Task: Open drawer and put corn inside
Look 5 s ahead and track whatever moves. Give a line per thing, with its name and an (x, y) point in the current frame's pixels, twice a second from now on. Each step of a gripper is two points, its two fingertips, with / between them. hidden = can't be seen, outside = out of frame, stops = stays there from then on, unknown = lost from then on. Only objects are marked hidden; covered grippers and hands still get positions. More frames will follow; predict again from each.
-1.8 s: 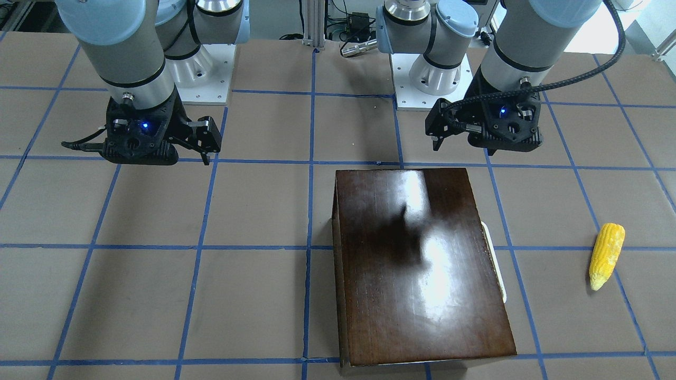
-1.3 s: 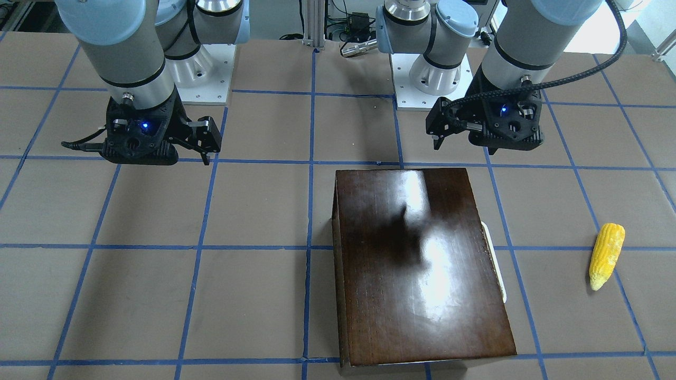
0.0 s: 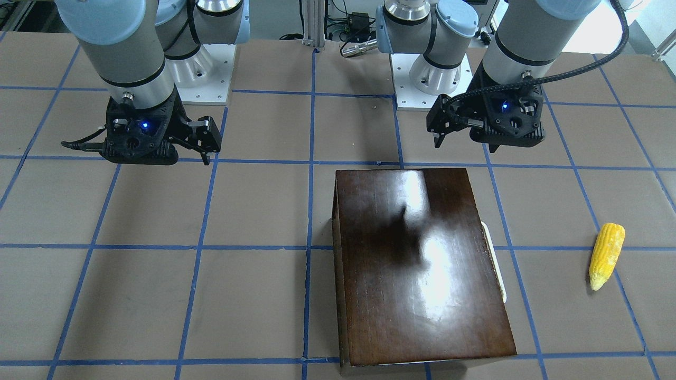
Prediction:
robot's left gripper: (487, 150)/(437, 145) (494, 150)/(443, 146) (517, 152)/(464, 151) (547, 165)/(496, 167) (570, 193)/(524, 194) (573, 232)/(531, 231) (554, 257)/(516, 253) (537, 268)/(502, 262) (526, 266)/(493, 259) (522, 267)/(489, 260) (519, 269)/(486, 262)

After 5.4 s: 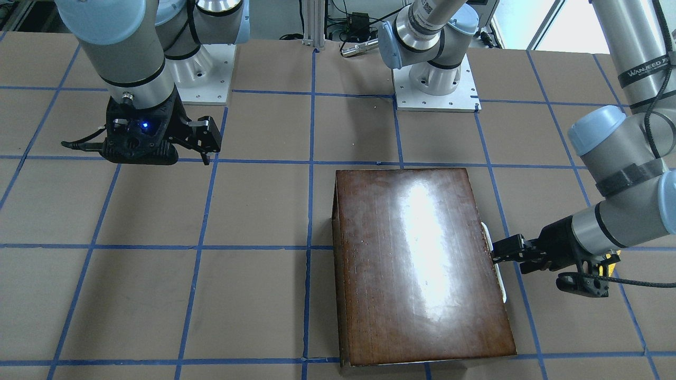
wooden drawer with white handle: (427, 262) (427, 262) (427, 262) (428, 262) (430, 262) (435, 262) (440, 262) (445, 262) (451, 262) (456, 262) (466, 262)
robot's left gripper: (517, 270)/(485, 262) (514, 270)/(482, 262) (512, 271)/(481, 264) (515, 273)/(483, 265) (519, 275)/(487, 266) (522, 275)/(491, 265) (528, 275)/(497, 265) (532, 273)/(501, 264) (538, 273)/(507, 263) (547, 274)/(515, 264) (556, 273)/(524, 262)

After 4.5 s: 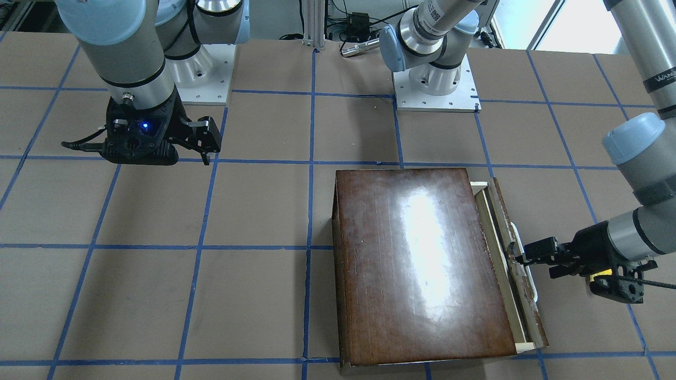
wooden drawer with white handle: (455, 262) (465, 262) (475, 262) (483, 262) (491, 262) (496, 262) stops
robot's left gripper: (547, 274)/(515, 264) (554, 273)/(523, 262) (565, 270)/(534, 258) (573, 270)/(541, 257) (582, 269)/(550, 256) (594, 265)/(561, 252) (629, 255)/(592, 242) (651, 255)/(612, 237) (643, 253)/(607, 231) (632, 253)/(599, 229) (621, 257)/(592, 234)

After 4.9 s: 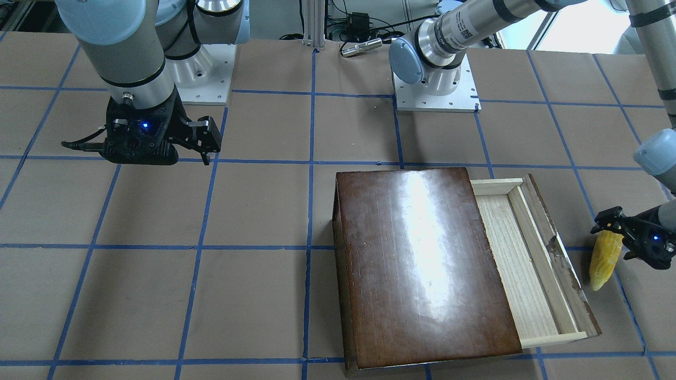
yellow corn cob: (606, 255) (609, 258) (619, 262) (630, 261) (640, 259) (635, 261) (585, 268) (537, 268) (531, 270) (525, 272) (520, 273)
robot's left gripper: (623, 256)/(593, 232) (620, 255)/(595, 236) (627, 254)/(612, 243) (654, 257)/(636, 246) (663, 240)/(648, 234) (628, 236)/(612, 232) (568, 244)/(553, 243) (527, 244)/(514, 244) (515, 244)/(503, 244) (514, 252)/(501, 252) (536, 249)/(499, 250)

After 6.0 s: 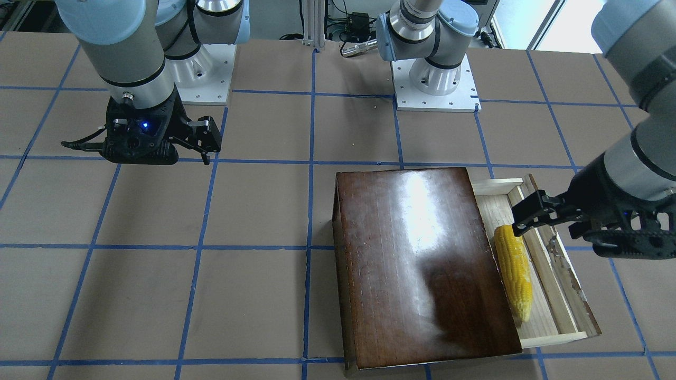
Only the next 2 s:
robot's left gripper: (567, 235)/(515, 233) (510, 208)/(456, 208) (487, 185)/(435, 187) (480, 171)/(430, 172) (475, 168)/(425, 168)

